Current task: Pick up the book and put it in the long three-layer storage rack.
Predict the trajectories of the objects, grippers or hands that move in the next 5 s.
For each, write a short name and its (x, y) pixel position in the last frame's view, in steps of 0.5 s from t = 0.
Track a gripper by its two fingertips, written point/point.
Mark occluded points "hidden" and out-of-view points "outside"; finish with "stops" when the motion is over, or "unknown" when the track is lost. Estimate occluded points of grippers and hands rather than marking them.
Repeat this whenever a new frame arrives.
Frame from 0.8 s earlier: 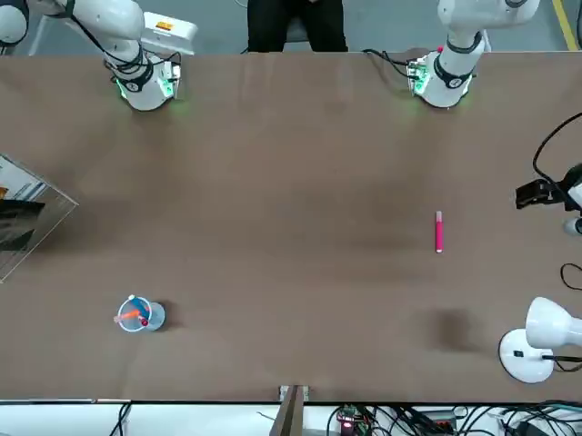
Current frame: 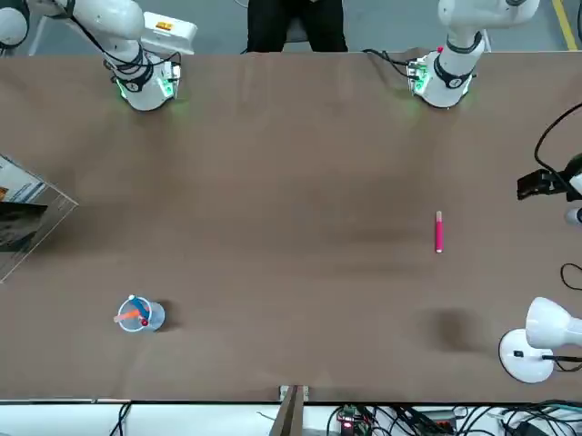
left gripper: outside outside outside outside outside outside outside outside outside (21, 239)/(21, 247) (41, 243)/(41, 250)

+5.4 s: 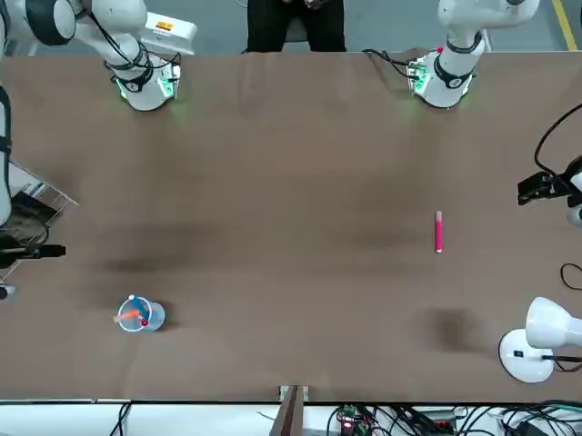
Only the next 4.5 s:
left gripper: (65, 247)/(65, 254) (77, 243)/(77, 252) (65, 224)/(65, 234) (53, 205)/(52, 217) (41, 185)/(39, 200) (44, 185)/(44, 202) (47, 178)/(48, 197) (47, 163)/(48, 183) (43, 153)/(44, 175) (45, 156)/(46, 178)

